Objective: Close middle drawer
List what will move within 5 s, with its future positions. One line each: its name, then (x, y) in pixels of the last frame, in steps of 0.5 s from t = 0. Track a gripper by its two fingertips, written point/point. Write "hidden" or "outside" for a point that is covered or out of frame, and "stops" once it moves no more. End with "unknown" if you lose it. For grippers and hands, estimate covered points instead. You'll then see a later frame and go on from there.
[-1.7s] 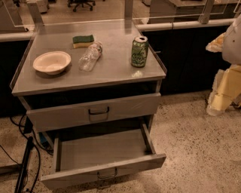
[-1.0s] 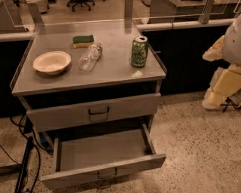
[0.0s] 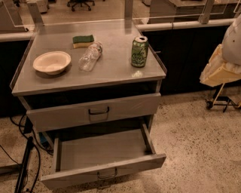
robot gripper: (201, 77)/(202, 82) (199, 82)/(201, 88) (194, 105)/(196, 110) (187, 128)/(189, 133) (181, 135)/(183, 139) (172, 142)/(174, 146) (167, 147)/(169, 151) (163, 155)/(165, 159) (158, 164)/(161, 167) (154, 168)/(157, 171) (150, 172)/(153, 176)

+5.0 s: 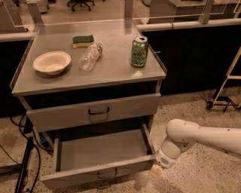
gray drawer with black handle: (103, 154) (103, 154) (103, 154) (103, 152) (102, 144) (101, 142) (101, 139) (100, 136) (100, 133) (100, 129) (99, 128)
robot gripper: (150, 172)/(153, 176) (149, 170)/(152, 173) (148, 167)/(151, 171) (147, 164)/(150, 167) (143, 154)/(146, 157) (143, 154)/(146, 157) (143, 150)/(146, 153) (144, 146)/(146, 149) (144, 141)/(147, 144) (144, 137)/(146, 140) (143, 133)/(146, 137)

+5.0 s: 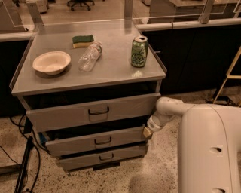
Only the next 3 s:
robot gripper: (143, 133)/(146, 137) (144, 132)/(146, 136) (145, 131)/(147, 135) (146, 130)/(148, 134) (146, 129)/(149, 133) (150, 136)/(153, 139) (154, 142)/(157, 145)

